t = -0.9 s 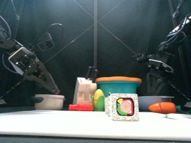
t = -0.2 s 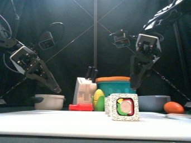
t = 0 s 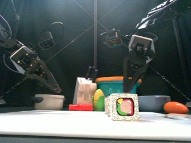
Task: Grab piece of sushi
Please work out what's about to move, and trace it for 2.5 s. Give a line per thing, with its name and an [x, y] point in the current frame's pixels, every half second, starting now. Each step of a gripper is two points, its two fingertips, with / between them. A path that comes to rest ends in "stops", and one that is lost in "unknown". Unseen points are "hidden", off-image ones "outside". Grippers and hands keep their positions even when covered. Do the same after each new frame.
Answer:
orange toy carrot: [176, 108] [165, 108] stops
toy sushi piece: [113, 106] [107, 106] stops
right gripper: [127, 93]/[126, 93] [115, 100]/[113, 99] [111, 93]/[110, 93] [110, 98]/[109, 98] [109, 104]/[108, 102] [108, 107]/[107, 105]

